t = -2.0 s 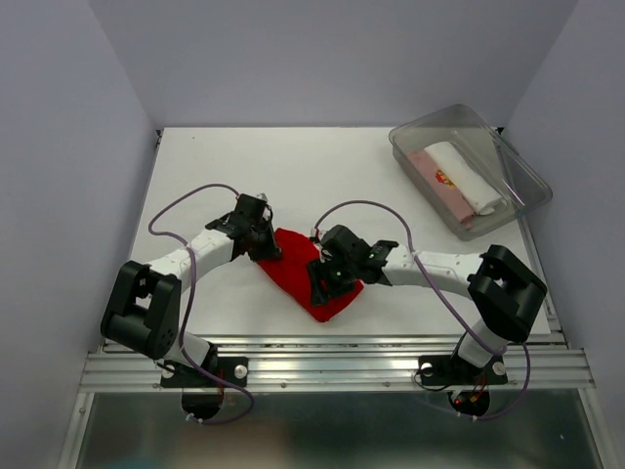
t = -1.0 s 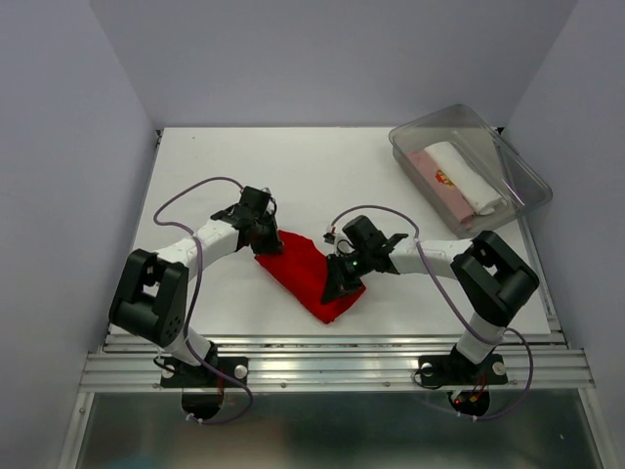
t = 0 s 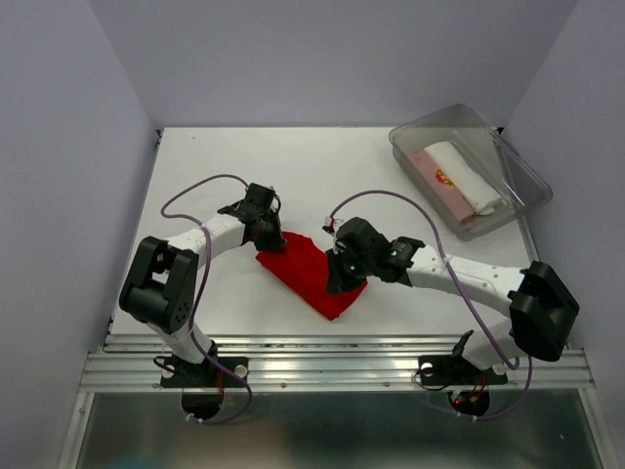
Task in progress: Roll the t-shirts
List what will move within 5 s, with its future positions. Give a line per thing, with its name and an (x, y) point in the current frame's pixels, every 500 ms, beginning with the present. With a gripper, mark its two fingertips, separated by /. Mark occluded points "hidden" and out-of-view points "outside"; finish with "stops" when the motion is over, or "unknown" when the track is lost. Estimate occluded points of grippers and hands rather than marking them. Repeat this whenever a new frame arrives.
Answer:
red t-shirt: (310, 275) (310, 275) (309, 275) (307, 276) (307, 276) (307, 275) (307, 274) (307, 272) (307, 276) (297, 290) (295, 294)
robot's left gripper: (284, 248)/(284, 248) (283, 247)/(283, 247) (279, 216)/(279, 216) (248, 193)/(248, 193) (215, 199)/(215, 199) (214, 206)/(214, 206) (213, 206)/(213, 206) (214, 210)/(214, 210) (213, 213)/(213, 213) (214, 216)/(214, 216) (246, 247)/(246, 247)
robot's right gripper: (327, 290)/(327, 290) (330, 292)/(330, 292) (338, 285)/(338, 285) (301, 278)/(301, 278) (291, 287)/(295, 284) (292, 288)/(301, 278) (289, 287)/(301, 274) (291, 291)/(304, 277) (297, 277)/(300, 275) (287, 294)/(290, 293) (288, 299)/(290, 299)

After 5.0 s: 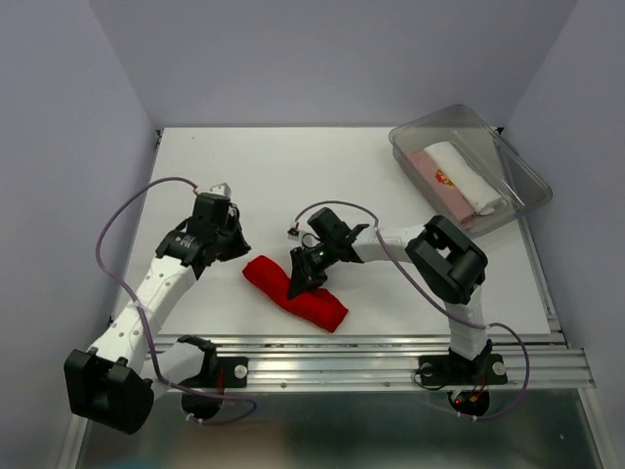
robot's left gripper: (246, 247)/(246, 247) (270, 272)/(270, 272) (278, 270)/(278, 270) (278, 270)/(278, 270) (278, 270)/(278, 270) (281, 267)/(281, 267) (279, 258)/(279, 258) (272, 239)/(272, 239) (271, 269)/(271, 269) (276, 266)/(276, 266) (272, 249)/(272, 249)
robot's right gripper: (288, 299)/(290, 299) (292, 296)/(294, 297) (297, 287)/(308, 287) (319, 275)/(319, 275) (333, 300)/(333, 300) (337, 299)/(337, 299) (331, 279)/(331, 279) (309, 288)/(309, 288) (309, 283)/(309, 283) (332, 298)/(332, 298) (351, 263)/(351, 263)

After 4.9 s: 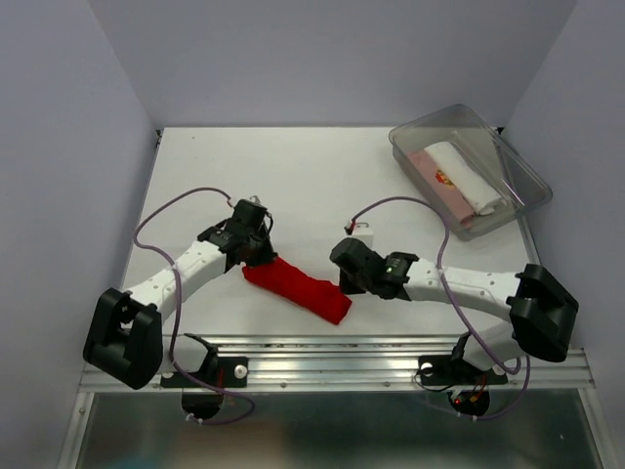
red t-shirt: (297, 287) (297, 287) (297, 287) (297, 287) (297, 287) (297, 287) (297, 287) (297, 287) (298, 286) (317, 275) (330, 273)
clear plastic bin: (469, 171) (469, 171) (469, 171) (468, 171) (462, 168) (423, 178) (415, 179) stops
rolled white t-shirt: (464, 178) (464, 178) (464, 178) (463, 178) (456, 175) (418, 182) (411, 183) stops
rolled pink t-shirt: (441, 187) (441, 187) (441, 187) (441, 187) (435, 188) (414, 203) stops
robot's left gripper: (274, 259)/(274, 259) (264, 217)/(264, 217) (266, 218)/(266, 218) (270, 220)/(270, 220) (271, 221)/(271, 221) (267, 227)/(267, 227) (247, 225)/(247, 225) (241, 219)/(241, 219) (241, 222)/(241, 222) (244, 230)/(244, 230) (268, 242)/(288, 235)
robot's right gripper: (342, 280)/(342, 280) (404, 193)/(423, 199) (406, 153)/(429, 162) (384, 141)/(408, 149) (365, 154)/(388, 158) (333, 200)/(356, 198) (356, 183)/(382, 186) (341, 296)/(367, 303) (324, 299)/(343, 308) (354, 290)/(356, 292) (375, 285)/(378, 286)

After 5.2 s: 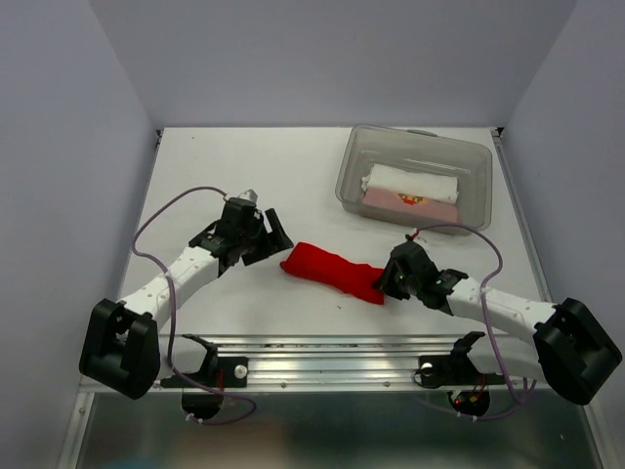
red t-shirt: (334, 273) (334, 273) (335, 272) (336, 272) (336, 273) (336, 272) (337, 270) (338, 270) (344, 265) stops
robot's left gripper: (269, 254)/(292, 244) (277, 268)/(297, 254) (284, 269)/(300, 257) (296, 264)/(296, 264) (292, 267)/(292, 267) (291, 268)/(291, 268) (292, 267)/(292, 267) (292, 266)/(292, 266) (298, 254)/(298, 254) (285, 271)/(308, 261) (293, 265)/(314, 255)
robot's right gripper: (376, 285)/(378, 286) (376, 285)/(378, 286) (375, 286)/(378, 287) (367, 283)/(391, 292) (370, 290)/(391, 303) (364, 278)/(383, 292) (366, 273)/(383, 286) (377, 280)/(377, 281) (384, 276)/(385, 277) stops

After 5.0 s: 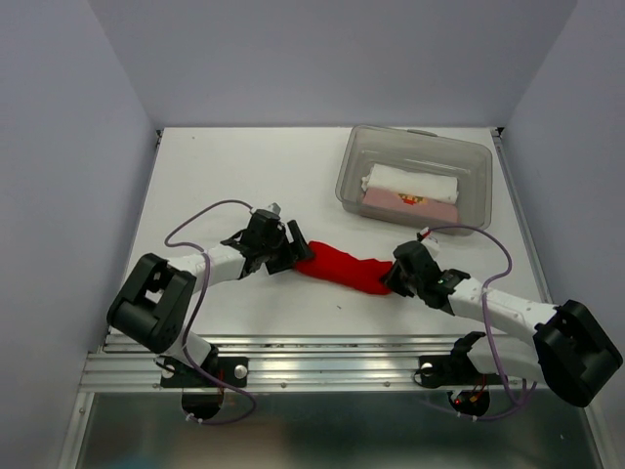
red t-shirt: (344, 268) (346, 269) (348, 270) (350, 271) (353, 255) (359, 233) (375, 204) (405, 163) (415, 157) stops
robot's left gripper: (293, 265)/(314, 255) (310, 261)/(313, 260) (311, 261)/(311, 261) (312, 261)/(312, 261) (311, 259)/(311, 259) (316, 230)/(316, 230) (329, 184)/(329, 184) (366, 149)/(366, 149) (380, 148)/(380, 148) (378, 146)/(378, 146) (376, 151)/(376, 151)
robot's right gripper: (384, 280)/(386, 280) (384, 280)/(385, 280) (379, 279)/(402, 290) (383, 280)/(399, 289) (387, 278)/(388, 279) (398, 249)/(399, 250) (418, 207)/(419, 207) (449, 176)/(451, 177) (459, 165)/(461, 166) (455, 160)/(456, 161) (450, 163)/(452, 164)

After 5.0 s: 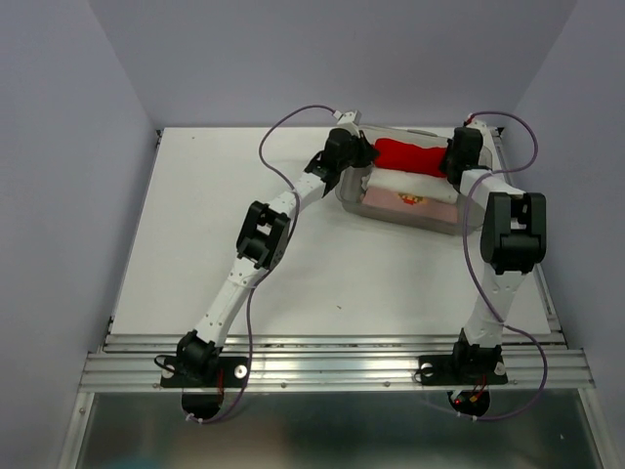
robot's right gripper: (450, 163)/(452, 164) (450, 166)/(452, 166) (448, 165)/(463, 170) (453, 154)/(471, 161) (455, 147)/(455, 147) (447, 169)/(447, 169) (453, 162)/(453, 162) (428, 131)/(428, 131) (403, 155)/(403, 155) (406, 157)/(406, 157) (432, 151)/(432, 151)

